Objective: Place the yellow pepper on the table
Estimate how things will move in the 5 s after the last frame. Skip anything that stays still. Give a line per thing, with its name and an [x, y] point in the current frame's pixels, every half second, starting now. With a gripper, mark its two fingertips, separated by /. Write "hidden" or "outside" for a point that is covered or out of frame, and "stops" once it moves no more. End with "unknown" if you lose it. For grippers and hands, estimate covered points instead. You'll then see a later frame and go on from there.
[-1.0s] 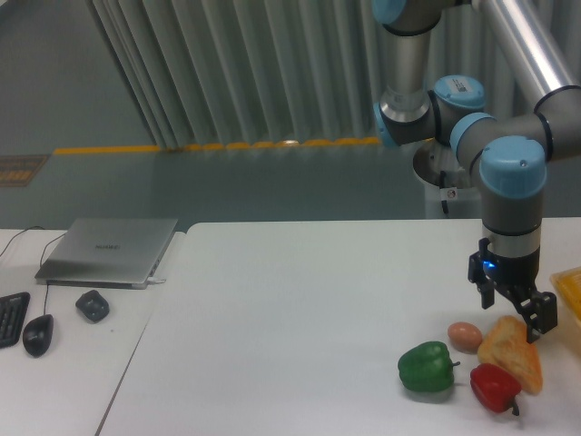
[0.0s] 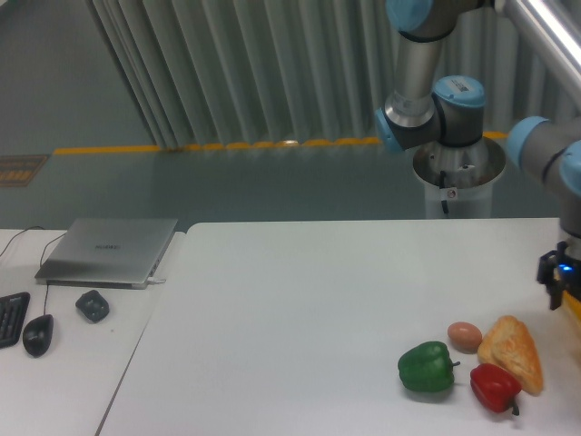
yellow bell pepper: hidden hidden hidden hidden hidden hidden hidden hidden hidden [498, 296] [481, 295]
gripper: outside/[562, 307] outside outside outside outside outside outside outside [551, 294]/[537, 283] [507, 297]/[494, 284] [494, 297]/[477, 279]

